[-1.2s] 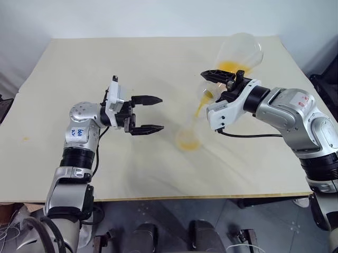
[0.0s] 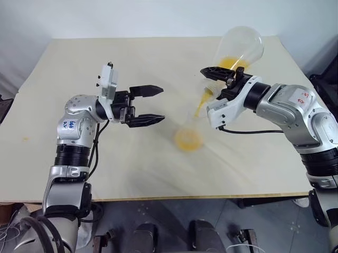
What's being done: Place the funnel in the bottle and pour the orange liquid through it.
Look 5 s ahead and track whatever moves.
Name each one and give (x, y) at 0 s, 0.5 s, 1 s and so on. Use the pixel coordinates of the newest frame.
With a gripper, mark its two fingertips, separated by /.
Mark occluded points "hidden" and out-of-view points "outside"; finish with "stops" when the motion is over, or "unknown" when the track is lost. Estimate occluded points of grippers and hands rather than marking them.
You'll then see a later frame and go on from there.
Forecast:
clear plastic bottle: (233, 61) (231, 59) (231, 58) (230, 56) stops
left gripper: (164, 90)/(165, 117) (164, 94)/(165, 120) (165, 97)/(166, 123) (167, 100)/(166, 126) (167, 101)/(167, 127) (164, 103)/(164, 128) (161, 107)/(162, 131) (157, 112)/(157, 137) (153, 113)/(154, 137) (154, 112)/(155, 136) (152, 114)/(152, 138)

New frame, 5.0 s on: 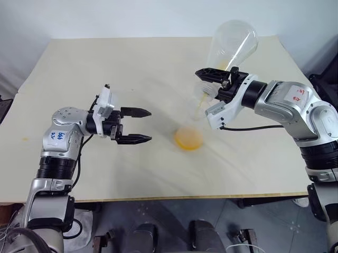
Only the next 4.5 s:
clear plastic bottle: (228, 56) (228, 56) (228, 56) (228, 56) (229, 55) (232, 62) (247, 82) (255, 100) (251, 106) (247, 111)
left gripper: (152, 114)/(152, 138) (145, 120)/(146, 143) (145, 121)/(146, 143) (145, 122)/(147, 144) (146, 121)/(148, 143) (148, 118)/(150, 141) (148, 116)/(150, 140) (146, 117)/(149, 139) (144, 117)/(148, 139) (141, 117)/(147, 138)
right gripper: (194, 73)/(199, 87) (195, 73)/(200, 87) (195, 72)/(200, 87) (195, 72)/(200, 86) (196, 69)/(201, 85) (213, 54)/(209, 76) (250, 56)/(235, 72) (272, 68)/(251, 77) (273, 65)/(250, 76) (275, 62)/(249, 75)

